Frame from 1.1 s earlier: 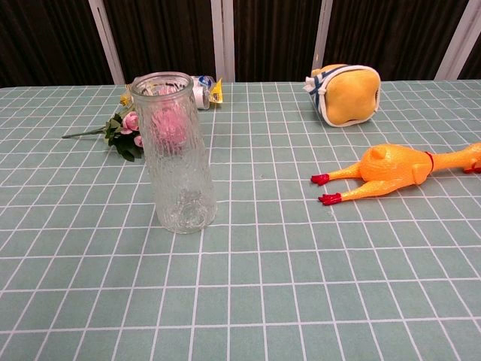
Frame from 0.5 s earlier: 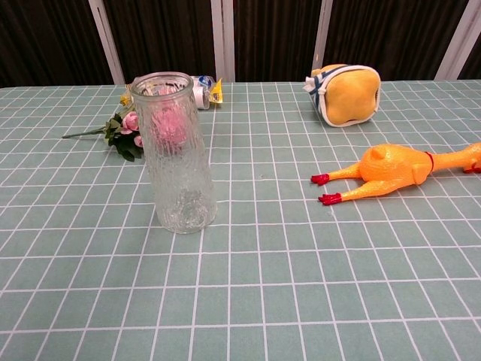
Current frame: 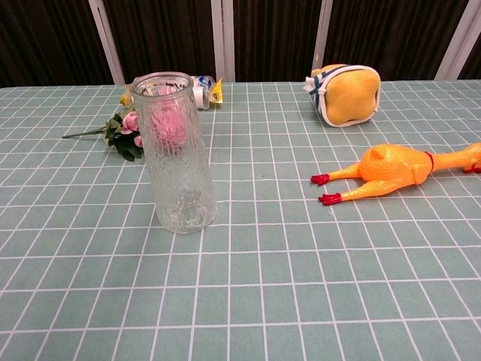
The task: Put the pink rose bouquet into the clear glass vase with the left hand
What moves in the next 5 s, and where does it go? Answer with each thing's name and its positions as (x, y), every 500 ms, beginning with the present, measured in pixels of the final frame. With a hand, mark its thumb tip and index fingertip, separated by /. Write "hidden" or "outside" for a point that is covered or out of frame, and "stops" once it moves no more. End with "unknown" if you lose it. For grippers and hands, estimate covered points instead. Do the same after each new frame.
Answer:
pink rose bouquet: (141, 128) (141, 128) (141, 128) (141, 128) (141, 128) (145, 127) (143, 126) (131, 116) (101, 82) hidden hidden
left robot hand: outside outside (47, 114)/(68, 50) (100, 130)/(119, 73) (141, 153)/(159, 96) (148, 148)/(174, 106) (150, 137)/(168, 107) (133, 122)/(149, 98) (97, 88)/(111, 53) outside outside

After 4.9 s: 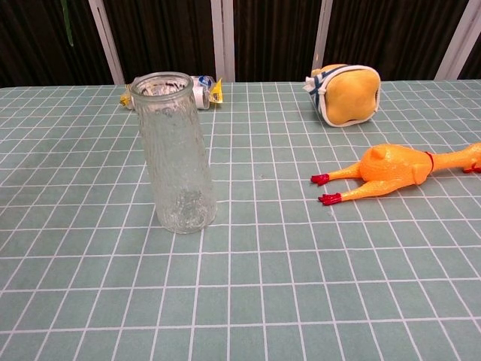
pink rose bouquet: hidden hidden hidden hidden (159, 6) (151, 28) (156, 51) (149, 47) (153, 49) (160, 54) (160, 54)
left robot hand: outside outside outside outside outside outside (143, 8)/(162, 3) (104, 16)/(116, 32) (75, 18)/(93, 43) outside outside

